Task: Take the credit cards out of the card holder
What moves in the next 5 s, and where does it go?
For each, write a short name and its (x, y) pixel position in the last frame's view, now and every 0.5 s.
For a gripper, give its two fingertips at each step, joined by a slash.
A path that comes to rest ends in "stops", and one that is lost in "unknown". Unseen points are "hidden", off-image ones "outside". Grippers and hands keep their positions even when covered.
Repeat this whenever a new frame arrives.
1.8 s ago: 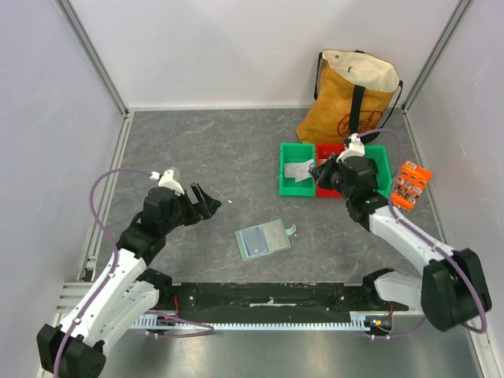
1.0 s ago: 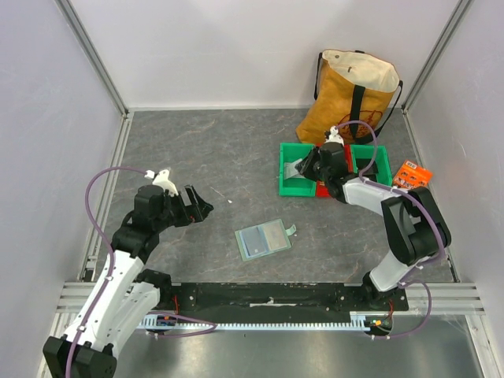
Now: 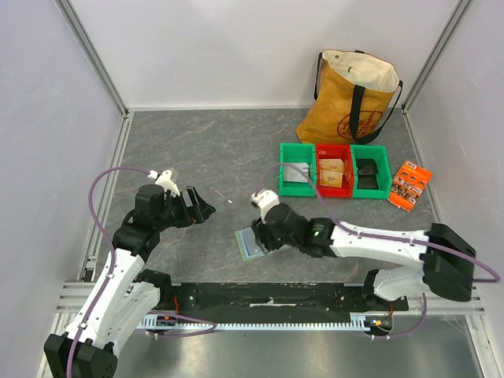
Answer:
robot's left gripper: (194, 212)/(213, 209) (193, 212)/(213, 208) (194, 212)/(213, 208) (195, 213)/(214, 210) (213, 219)/(225, 217) (240, 238)/(246, 237) (250, 240)/(252, 240) (253, 239)/(253, 239) (256, 238)/(256, 238) stops
robot's right gripper: (257, 240)/(269, 230) (250, 251)/(259, 242) (250, 253)/(259, 244) (256, 245)/(256, 244) (264, 236)/(270, 231) (261, 235)/(274, 228) (264, 233)/(272, 229) (266, 230)/(269, 229) (260, 232)/(273, 227) (255, 225)/(272, 219) (262, 222)/(273, 217)

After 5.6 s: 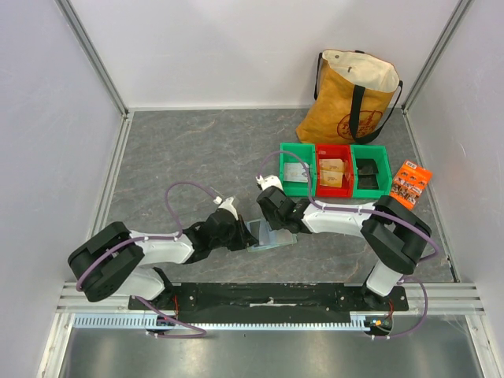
robot's left gripper: (257, 241)/(257, 241) (259, 241)/(259, 241) (262, 238)/(262, 238) (287, 230)/(287, 230) (280, 221)/(280, 221) (250, 235)/(250, 235) (251, 238)/(251, 238) (253, 237)/(253, 237) stops
robot's right gripper: (272, 220)/(279, 217) (273, 221)/(281, 218) (277, 212)/(290, 207) (294, 207)/(307, 204) (285, 214)/(296, 210) (269, 222)/(272, 221) (271, 229)/(272, 229) (269, 231)/(269, 231) (270, 231)/(270, 231) (268, 231)/(268, 231) (274, 231)/(274, 231)

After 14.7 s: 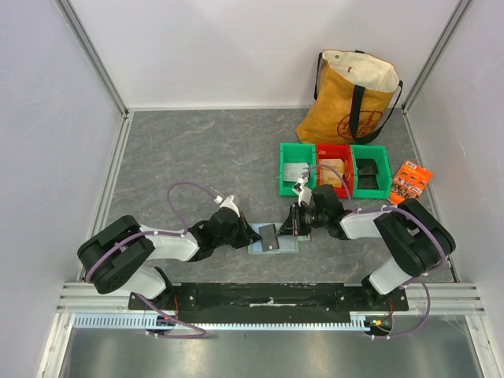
black credit card: (269, 238) (269, 238) (270, 237) (275, 237) (276, 235) (292, 221) (330, 179) (375, 163) (379, 168) (368, 163) (367, 166)
robot's left gripper: (260, 238)/(260, 238) (260, 238)/(260, 238) (260, 238)/(260, 238) (260, 238)/(260, 238) (260, 238)/(260, 238) (258, 238)/(258, 238) (227, 229)/(240, 226) (185, 199)/(207, 192) (160, 198)/(185, 192) stops
robot's right gripper: (277, 234)/(278, 234) (276, 236)/(276, 236) (277, 235)/(277, 235) (282, 235)/(282, 235) (278, 235)/(278, 235) (294, 219)/(294, 219) (335, 178)/(335, 178) (384, 166)/(384, 166) (382, 170)/(382, 170) (369, 160)/(369, 160) (368, 158)/(372, 167)

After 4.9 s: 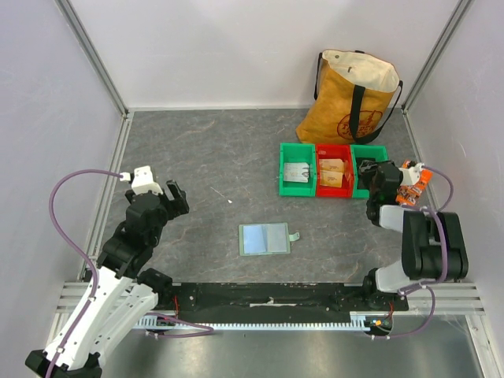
robot's left gripper: (158, 198)/(183, 192) (171, 199)/(194, 195) (216, 214)/(235, 215) (235, 240)/(248, 241) (240, 243)/(246, 243) (244, 247)/(244, 247) (245, 249)/(245, 249) (246, 250)/(246, 250) (246, 251)/(246, 251) (238, 251)/(244, 250) (248, 244)/(252, 243)
robot's right gripper: (366, 161)/(368, 168) (338, 166)/(348, 172) (274, 216)/(285, 215) (277, 234)/(288, 233) (279, 237)/(286, 236) (281, 232)/(290, 231) (281, 237)/(288, 236) (280, 236)/(283, 236) (259, 244)/(263, 243) (264, 237)/(270, 236) (268, 236)/(272, 235)

